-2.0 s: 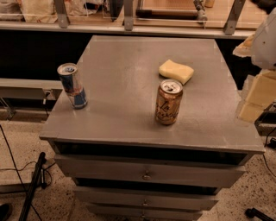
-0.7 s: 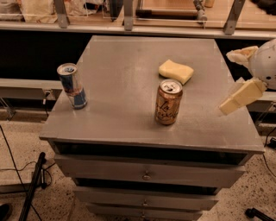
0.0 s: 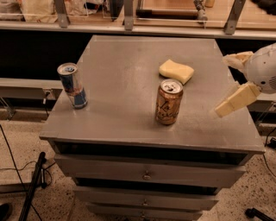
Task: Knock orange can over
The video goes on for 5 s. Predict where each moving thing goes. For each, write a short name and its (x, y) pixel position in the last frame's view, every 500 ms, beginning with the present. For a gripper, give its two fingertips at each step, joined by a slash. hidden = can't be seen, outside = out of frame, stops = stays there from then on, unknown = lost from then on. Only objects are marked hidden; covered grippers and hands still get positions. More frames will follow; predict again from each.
robot gripper: (211, 114)/(223, 59) (199, 112)/(215, 61) (189, 113)/(205, 62) (180, 114)/(195, 62) (168, 118)/(181, 63) (162, 121)/(175, 67) (159, 122)/(173, 73) (160, 125)/(172, 77) (161, 129)/(172, 80) (161, 132)/(172, 83) (160, 126)/(168, 90)

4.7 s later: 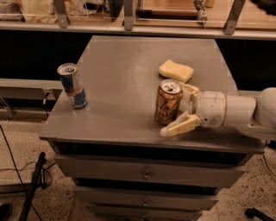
orange can: (169, 102) (169, 102) (169, 101) (170, 99) (173, 89) (177, 75) (179, 70) (179, 70) (178, 72) (174, 79) (172, 87)
robot gripper: (161, 133)/(172, 84) (159, 123)/(167, 94) (158, 118)/(165, 96) (159, 115)/(166, 95) (163, 106)/(169, 86) (169, 94)/(173, 73) (174, 89)/(176, 69) (179, 89)/(179, 70) (183, 90)/(182, 72) (181, 95)/(180, 76) (184, 109)/(179, 75)

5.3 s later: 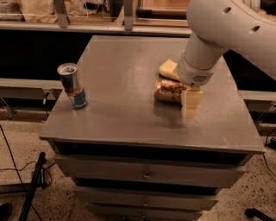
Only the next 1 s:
orange can: (172, 92) (170, 93) (169, 102)

